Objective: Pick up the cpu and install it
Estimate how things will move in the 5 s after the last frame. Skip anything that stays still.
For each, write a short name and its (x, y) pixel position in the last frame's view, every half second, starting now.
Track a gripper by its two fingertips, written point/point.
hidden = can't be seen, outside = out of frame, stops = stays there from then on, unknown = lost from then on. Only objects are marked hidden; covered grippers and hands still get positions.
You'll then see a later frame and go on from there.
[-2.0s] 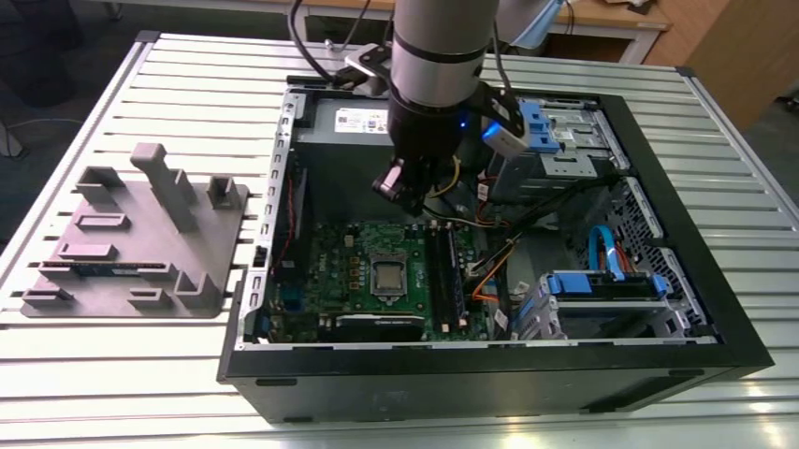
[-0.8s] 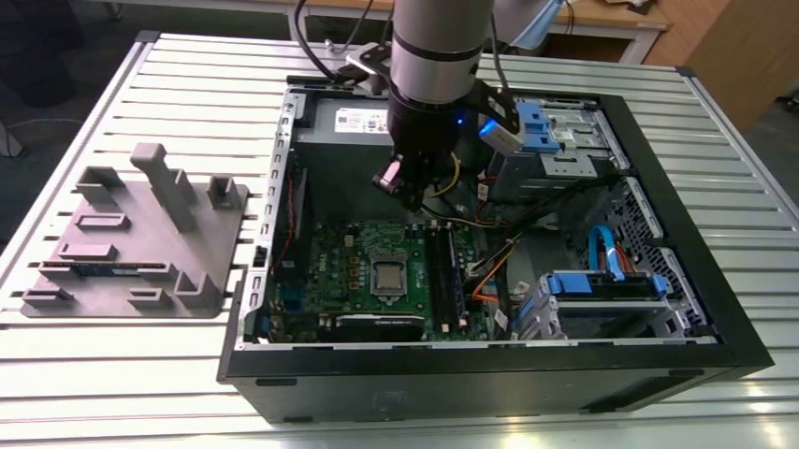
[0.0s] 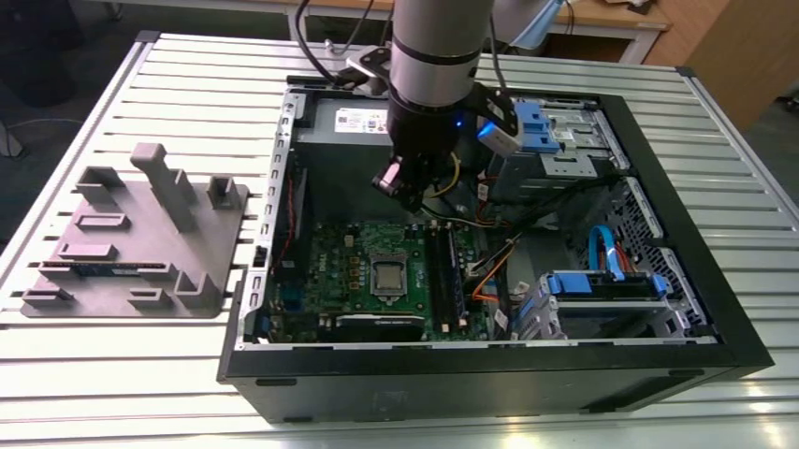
gripper: (414, 217)/(414, 217) (414, 217)/(414, 217) (414, 219)/(414, 219) (414, 222)/(414, 222) (415, 227)/(415, 227) (416, 236)/(416, 236) (417, 246)/(417, 246) (417, 250)/(417, 250) stops

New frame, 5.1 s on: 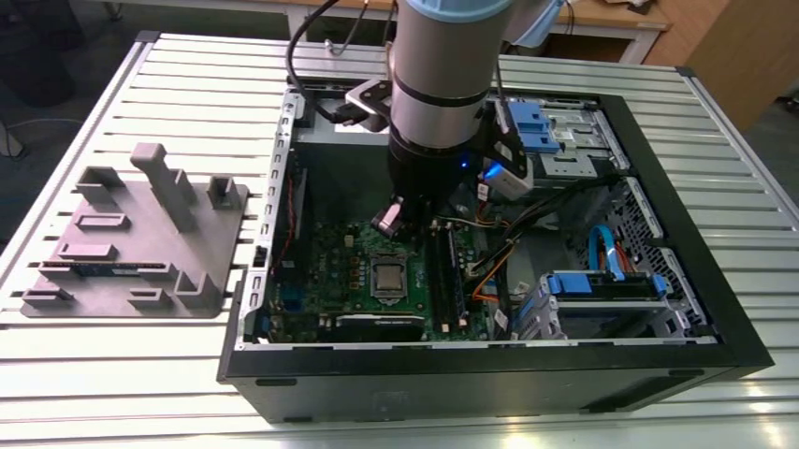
gripper: (417, 253)/(417, 253) (417, 258)/(417, 258) (417, 260)/(417, 260) (417, 260)/(417, 260) (417, 261)/(417, 261) (417, 264)/(417, 264) stops

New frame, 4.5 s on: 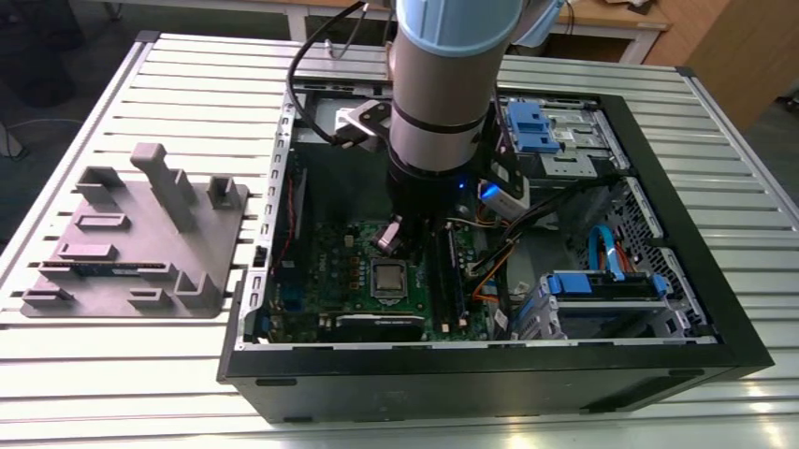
gripper: (416, 269)/(416, 269) (416, 270)/(416, 270) (416, 272)/(416, 272) (416, 274)/(416, 274) (415, 276)/(415, 276) (415, 279)/(415, 279) (415, 283)/(415, 283) (415, 286)/(415, 286) (415, 290)/(415, 290) stops

